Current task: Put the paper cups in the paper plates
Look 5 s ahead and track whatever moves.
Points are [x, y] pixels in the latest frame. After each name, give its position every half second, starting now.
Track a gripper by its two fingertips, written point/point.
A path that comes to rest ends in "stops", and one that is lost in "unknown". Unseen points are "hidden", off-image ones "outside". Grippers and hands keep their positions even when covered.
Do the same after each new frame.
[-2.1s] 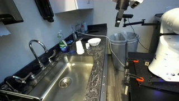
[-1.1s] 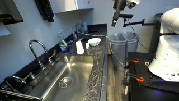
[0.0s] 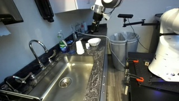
stack of white paper cups: [80, 48] [80, 48] [80, 48] [80, 48] [80, 48] [80, 48] [80, 47] [80, 47] [80, 45] [80, 40] [83, 37]
gripper: [95, 31]/[92, 34] [92, 33]/[88, 36] [92, 34]/[88, 37] [89, 38]/[84, 41] [83, 40]/[79, 43] [80, 42]/[75, 44] [78, 43]/[75, 45] [78, 42]/[76, 44] [78, 40]/[75, 42] [77, 35]/[75, 37] [81, 31]/[78, 33]

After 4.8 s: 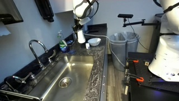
stack of white paper cups: [81, 37] [85, 36] [88, 36] [91, 36] [94, 37] [94, 38] [94, 39] [94, 40] stops
gripper: [79, 32]/[77, 34] [83, 31]/[80, 34] [87, 31]/[84, 33] [91, 31]/[88, 34] [93, 32]/[90, 34] [95, 34]/[92, 35] [95, 34]/[92, 35] [94, 35]/[90, 36] [93, 36]/[90, 36] [94, 34]/[88, 35] [91, 32]/[85, 33]

